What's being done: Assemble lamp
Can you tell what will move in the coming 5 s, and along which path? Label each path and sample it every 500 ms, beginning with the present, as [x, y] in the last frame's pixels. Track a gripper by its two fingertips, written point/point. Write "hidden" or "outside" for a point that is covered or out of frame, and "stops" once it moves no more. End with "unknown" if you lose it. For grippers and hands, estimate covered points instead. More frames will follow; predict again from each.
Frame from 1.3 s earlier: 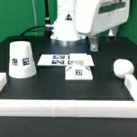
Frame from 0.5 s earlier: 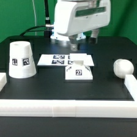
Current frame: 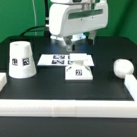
white lamp base: [79, 68] [79, 68] [79, 68] [79, 68] [78, 68] [78, 68] [87, 75] [98, 84] [110, 89] [118, 91] [118, 91]
gripper: [72, 50]/[88, 45] [67, 51]/[89, 49] [66, 53]/[89, 52] [66, 58]/[88, 57] [67, 61]/[88, 59] [69, 61]/[86, 60] [72, 65]/[90, 63] [83, 73]/[103, 72] [101, 84]/[123, 81] [109, 85]/[132, 83] [106, 86]/[134, 83]

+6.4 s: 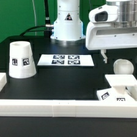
white lamp bulb: [124, 68] [124, 68] [124, 68] [124, 68] [124, 68] [124, 68] [124, 68] [124, 68] [123, 58] [123, 48] [120, 43]
gripper: [109, 63]/[134, 62] [111, 63]/[136, 62] [115, 60]/outside [113, 60]/outside [113, 64]/[136, 63] [113, 70]/[136, 69] [112, 73]/[134, 72] [114, 73]/[132, 72] [113, 57]/[133, 52] [115, 60]/[135, 55] [111, 46]/[133, 39]

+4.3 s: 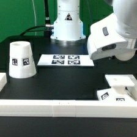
white lamp bulb: [124, 51] [120, 44] [119, 42] [115, 41] [118, 42] [121, 47] [122, 52] [124, 57] [123, 60] stops
gripper: [114, 57]/[134, 52] [110, 53]/[131, 47] [108, 49]/[130, 43] [107, 42]/[130, 37] [106, 46]/[131, 42] [111, 47]/[136, 44] [112, 53]/outside [114, 59]/outside [112, 61]/[136, 57] [110, 61]/outside [109, 53]/outside

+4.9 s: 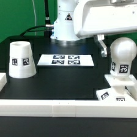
gripper: [109, 56]/outside [111, 47]/outside [110, 51]/outside [112, 54]/outside [114, 54]/[136, 49] [115, 55]/[132, 49] [124, 57]/[121, 51] [128, 58]/[118, 53] [126, 58]/[119, 53] [120, 58]/[125, 54] [117, 58]/[129, 54]

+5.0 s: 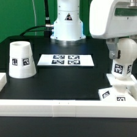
white lamp bulb: [124, 60] [121, 60] [119, 60] [120, 60] [121, 60] [123, 60] [123, 61] stops
gripper: [117, 58]/[129, 54] [108, 58]/[131, 55] [105, 57]/[131, 56] [106, 57]/[132, 57] [111, 55]/[131, 59] [118, 55]/[132, 60] [117, 55]/[134, 61] [110, 57]/outside [108, 58]/outside [110, 60]/outside [111, 62]/[134, 55]

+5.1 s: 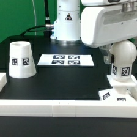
gripper: [111, 62]/[133, 55] [119, 63]/[126, 55] [125, 64]/[119, 56] [130, 64]/[116, 56] [127, 63]/[117, 57] [117, 63]/[123, 57] [114, 62]/[129, 58] [110, 61]/[132, 59] [107, 60]/[134, 61] [110, 59]/[136, 62] [114, 58]/[133, 63]

